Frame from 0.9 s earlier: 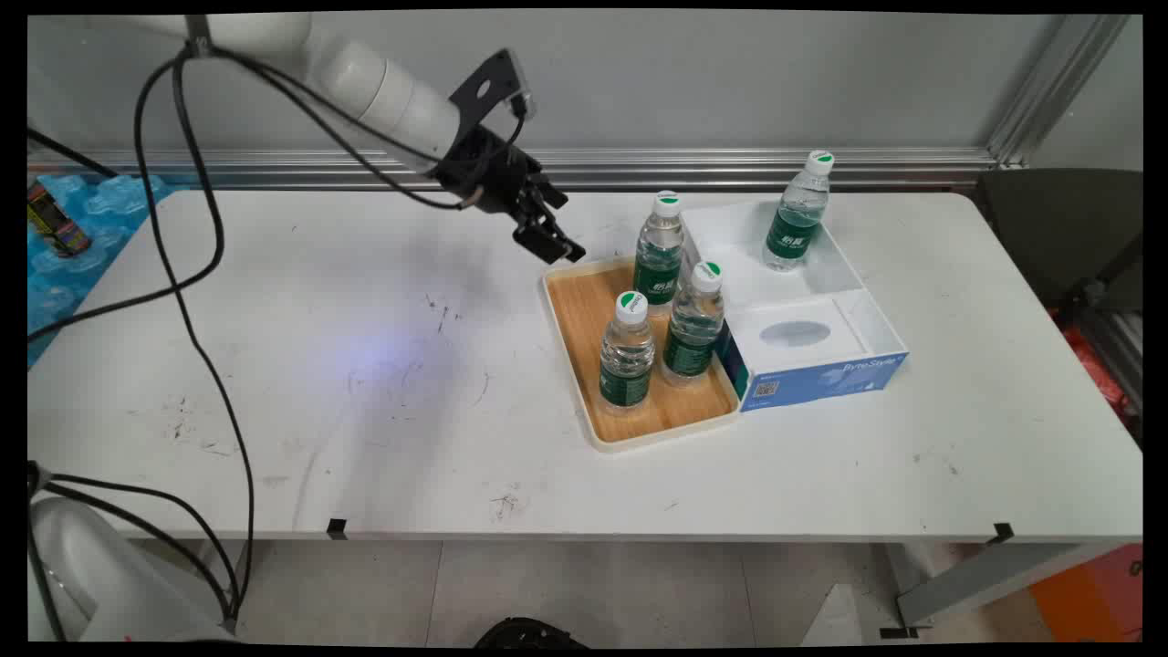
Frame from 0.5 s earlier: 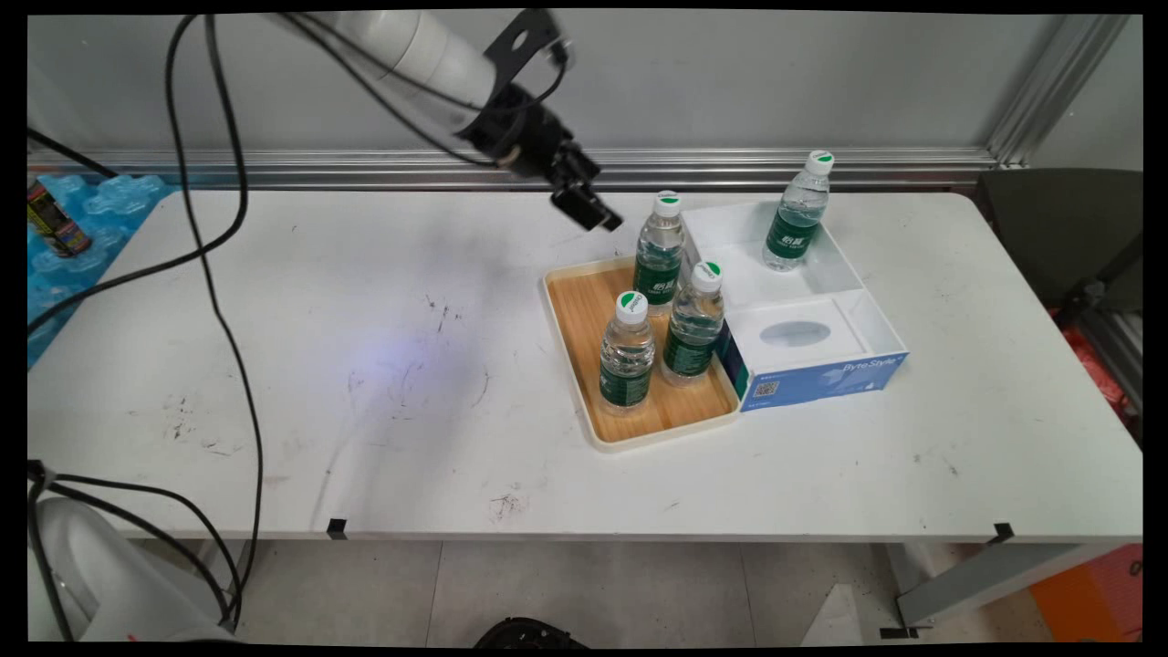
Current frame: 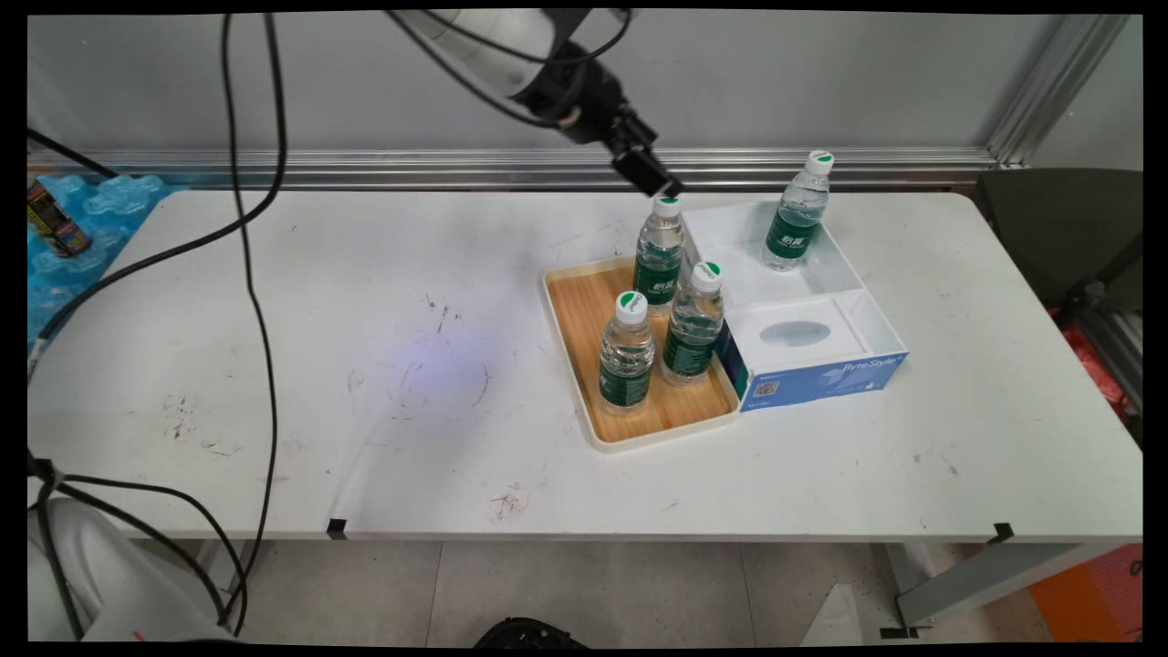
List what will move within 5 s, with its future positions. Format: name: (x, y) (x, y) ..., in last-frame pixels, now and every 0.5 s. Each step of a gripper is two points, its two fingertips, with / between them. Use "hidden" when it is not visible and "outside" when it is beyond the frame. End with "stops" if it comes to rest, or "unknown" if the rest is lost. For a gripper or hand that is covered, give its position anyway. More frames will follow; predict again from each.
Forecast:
water bottle with green label: (796, 215) (796, 215) (796, 215) (796, 215) (796, 214) (799, 211) (804, 202) (806, 174) (779, 146) (740, 122) (674, 143)
black robot gripper: (675, 190)/(653, 137) (737, 175)/(711, 122) (776, 179)/(753, 126) (798, 197)/(779, 146) (814, 205)/(800, 162) (823, 209)/(810, 176) (830, 197)/(817, 168) (835, 172)/(823, 142) (810, 141)/(798, 111) (769, 115)/(757, 87) (702, 136)/(692, 107)

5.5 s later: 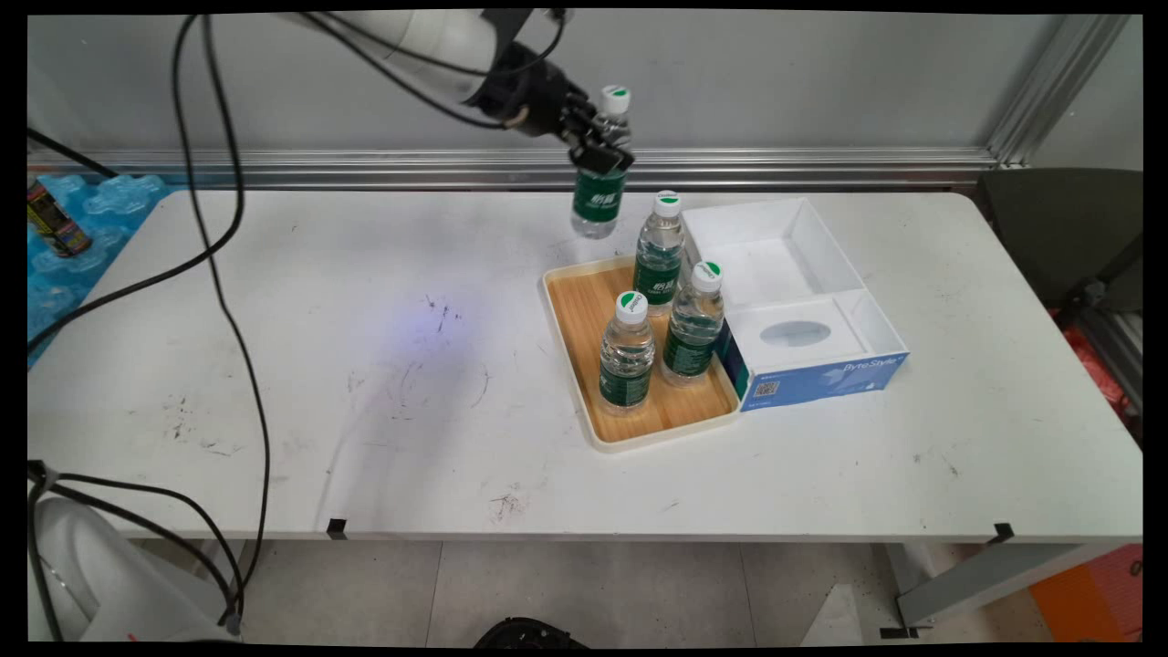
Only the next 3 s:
water bottle with green label: (602, 168) (579, 201) (578, 234) (584, 258) (592, 261) stops
black robot gripper: (628, 162)/(620, 131) (603, 196)/(597, 163) (599, 230)/(594, 196) (606, 254)/(598, 220) (614, 259)/(607, 226) stops

